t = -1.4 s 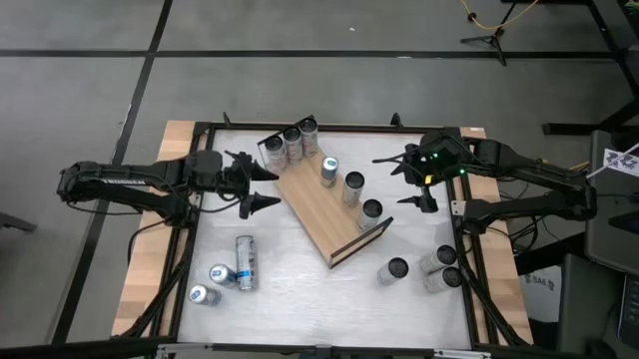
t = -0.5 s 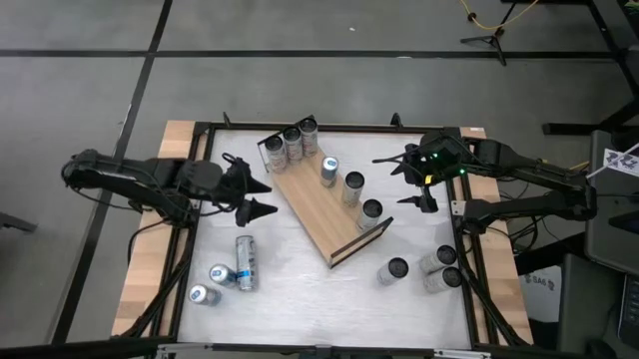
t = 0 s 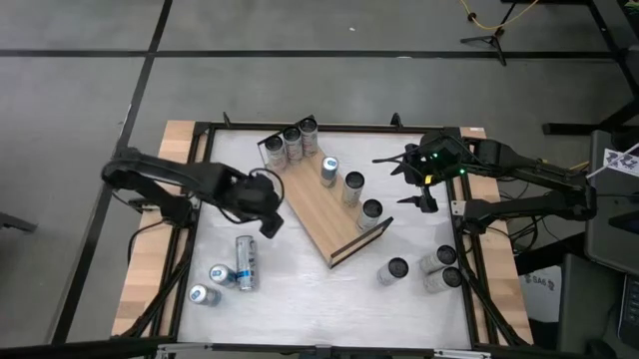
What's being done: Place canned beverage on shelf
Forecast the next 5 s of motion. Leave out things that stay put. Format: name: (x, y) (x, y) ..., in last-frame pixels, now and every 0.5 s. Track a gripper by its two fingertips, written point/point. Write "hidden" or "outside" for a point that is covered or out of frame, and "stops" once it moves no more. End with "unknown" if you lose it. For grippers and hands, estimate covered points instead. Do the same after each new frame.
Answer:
silver beverage can with blue label: (246, 263) (246, 263) (246, 263) (246, 263) (246, 263) (246, 263) (246, 263) (249, 262) (259, 257) (267, 238) (274, 215)
robot's left gripper: (255, 208)/(276, 224) (250, 230)/(274, 243) (236, 239)/(260, 250) (235, 235)/(257, 247) (234, 236)/(257, 248) (234, 239)/(258, 246) (235, 240)/(257, 247) (240, 240)/(256, 244) (253, 233)/(268, 238) (262, 216)/(277, 221) (269, 192)/(284, 198)

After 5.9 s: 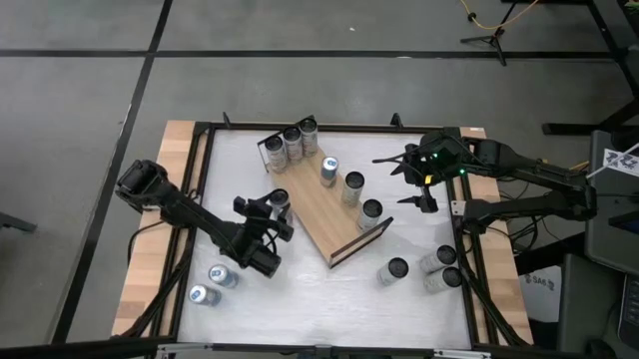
silver beverage can with blue label: (282, 206) (302, 207) (326, 215) (329, 216) (332, 218) (333, 220) (334, 221) (334, 222) (335, 223) (336, 225) (339, 228)
robot's left gripper: (272, 194)/(287, 202) (294, 192)/(309, 204) (322, 199)/(336, 212) (326, 200)/(341, 213) (330, 205)/(343, 218) (330, 205)/(343, 219) (332, 209)/(345, 222) (332, 209)/(345, 223) (331, 207)/(347, 225) (332, 208)/(349, 227) (342, 210)/(357, 232)

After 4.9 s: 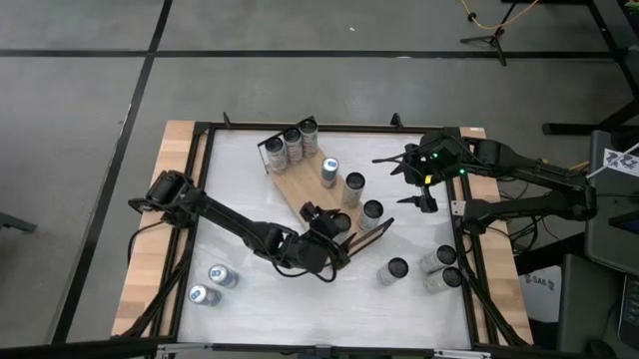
silver beverage can with blue label: (339, 228) (339, 227) (338, 226) (338, 226) (338, 226) (342, 226) (346, 225) (351, 224) stops
robot's left gripper: (341, 210)/(356, 232) (343, 207)/(358, 228) (335, 194)/(352, 217) (322, 212)/(333, 235) (311, 211)/(322, 233) (318, 207)/(330, 227) (324, 206)/(336, 224) (329, 205)/(341, 223) (324, 205)/(335, 223) (321, 209)/(330, 230) (320, 209)/(329, 231)
robot's right gripper: (397, 202)/(391, 176) (397, 202)/(391, 176) (397, 202)/(391, 176) (397, 202)/(391, 176) (397, 202)/(391, 176) (397, 202)/(391, 176) (397, 202)/(391, 176) (397, 202)/(391, 176) (397, 202)/(391, 176) (398, 210)/(391, 186) (416, 232)/(395, 213)

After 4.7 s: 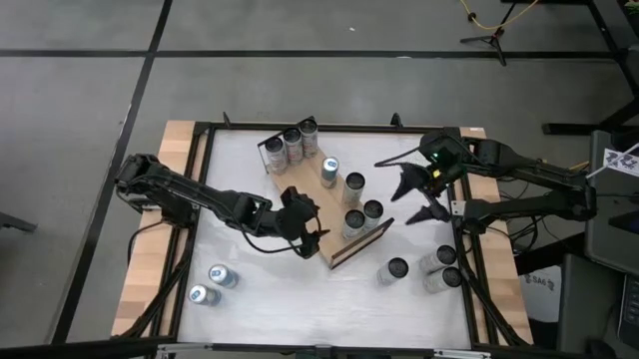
robot's left gripper: (320, 208)/(329, 230) (320, 209)/(329, 231) (320, 212)/(329, 233) (320, 215)/(328, 237) (320, 215)/(328, 237) (320, 215)/(328, 237) (320, 215)/(328, 237) (320, 215)/(328, 237) (320, 215)/(328, 237) (319, 220)/(327, 242) (319, 221)/(327, 243)
robot's right gripper: (405, 223)/(392, 201) (421, 237)/(399, 220) (417, 262)/(405, 237) (411, 283)/(402, 253) (400, 287)/(396, 257) (398, 286)/(395, 257) (396, 285)/(393, 257) (396, 287)/(393, 259) (393, 283)/(393, 255) stops

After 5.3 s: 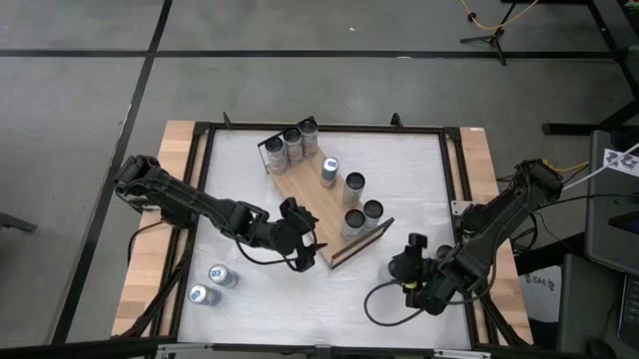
silver beverage can with black top: (394, 271) (398, 281) (383, 271) (358, 243) (340, 227) (335, 229) stops
robot's left gripper: (319, 221)/(327, 243) (319, 220)/(327, 243) (318, 219)/(325, 242) (307, 209)/(314, 232) (287, 201)/(296, 224) (287, 201)/(296, 224) (287, 202)/(296, 224) (299, 207)/(309, 229) (306, 210)/(316, 231) stops
robot's right gripper: (391, 278)/(393, 260) (396, 291)/(391, 271) (391, 279)/(381, 257) (362, 239)/(353, 218) (336, 234)/(329, 216) (330, 239)/(323, 221) (331, 243)/(324, 225) stops

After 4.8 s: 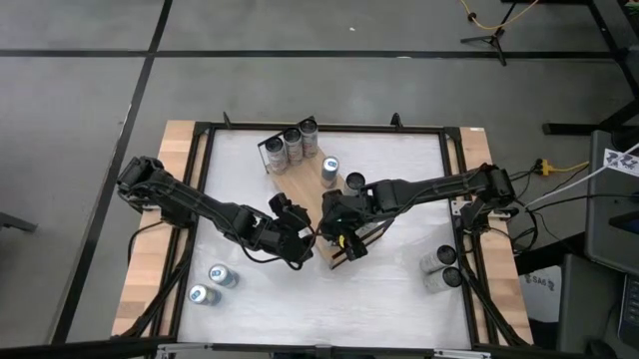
robot's right gripper: (332, 244)/(324, 223) (336, 244)/(328, 223) (335, 240)/(326, 218) (356, 232)/(351, 208) (404, 230)/(408, 206) (426, 248)/(440, 232) (428, 255)/(444, 242) (436, 260)/(453, 248) (434, 262)/(451, 250) (435, 264)/(450, 251) (435, 265)/(447, 254)

